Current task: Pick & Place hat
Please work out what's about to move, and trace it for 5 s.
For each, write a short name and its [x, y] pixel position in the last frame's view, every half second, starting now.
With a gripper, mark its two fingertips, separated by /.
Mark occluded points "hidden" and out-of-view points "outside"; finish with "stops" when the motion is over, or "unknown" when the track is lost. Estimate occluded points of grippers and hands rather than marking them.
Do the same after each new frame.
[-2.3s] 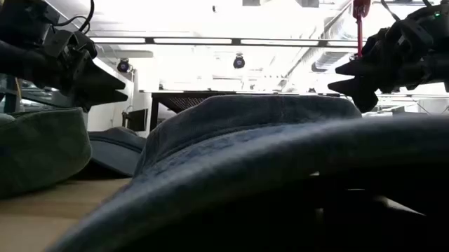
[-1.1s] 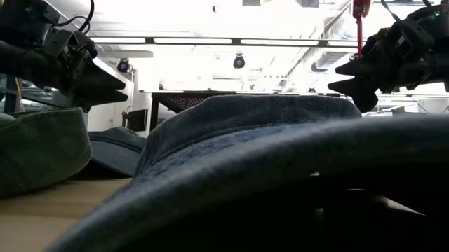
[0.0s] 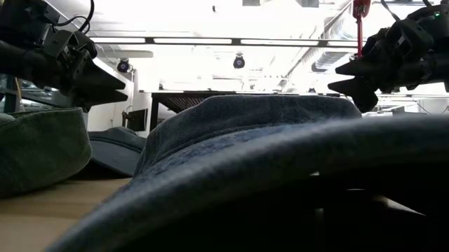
right gripper: [335, 70]/[328, 86] [335, 70]/[328, 86] [335, 68]/[329, 87] [335, 78]/[337, 95] [336, 92]/[348, 105] [337, 105]/[358, 115] [336, 121]/[356, 129] [335, 137]/[354, 142] [335, 121]/[350, 124] [335, 83]/[346, 86] [335, 45]/[341, 47]

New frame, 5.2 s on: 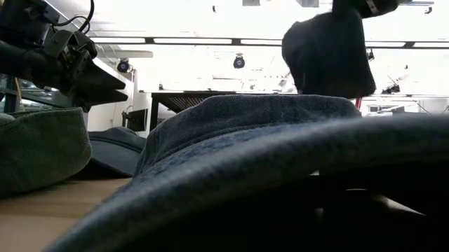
dark gray baseball cap: [328, 56] [289, 31] [268, 15] [259, 20] hidden hidden hidden hidden hidden hidden hidden
left gripper: [126, 85]/[128, 97] [126, 85]/[128, 97] [130, 83]/[130, 94] [126, 45]/[133, 62] outside outside outside outside outside outside outside

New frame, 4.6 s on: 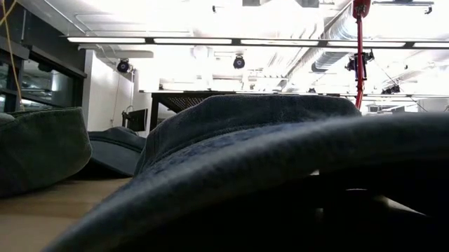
dark gray baseball cap: hidden hidden hidden [240, 1] [238, 2] [237, 3] [236, 4] [235, 4] [259, 2] [259, 11] [253, 22]

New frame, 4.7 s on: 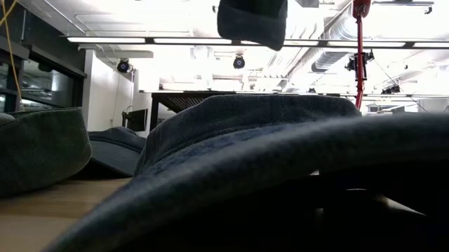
dark gray baseball cap: [253, 17] [253, 27] [254, 42] [254, 53] [254, 59] [254, 67] [254, 73] [254, 75] [255, 75] [253, 80] [254, 84]
right gripper: outside outside outside [260, 18]/[263, 20] [259, 27]/[262, 29] [257, 41]/[260, 43] [256, 54]/[258, 55] [255, 59]/[258, 60] [257, 59]/[260, 60] [253, 64]/[255, 65] [256, 59]/[259, 61]

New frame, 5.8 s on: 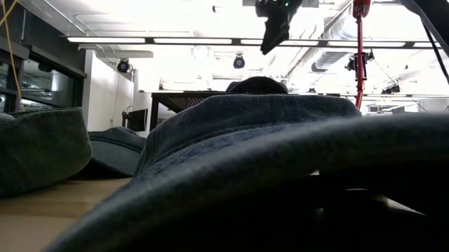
right gripper: [261, 50]/[265, 55] [271, 23]/[274, 31] [272, 1]/[276, 12] outside outside outside outside outside outside outside outside

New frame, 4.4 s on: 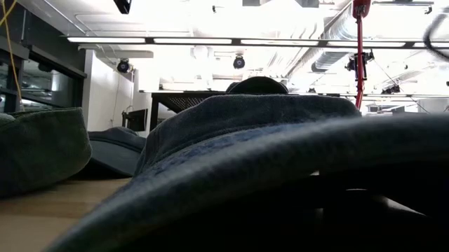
olive green baseball cap: hidden [417, 97] [354, 60] [312, 29] [293, 17] [277, 10] [269, 6] [266, 9] [260, 9] [235, 5] [190, 12]

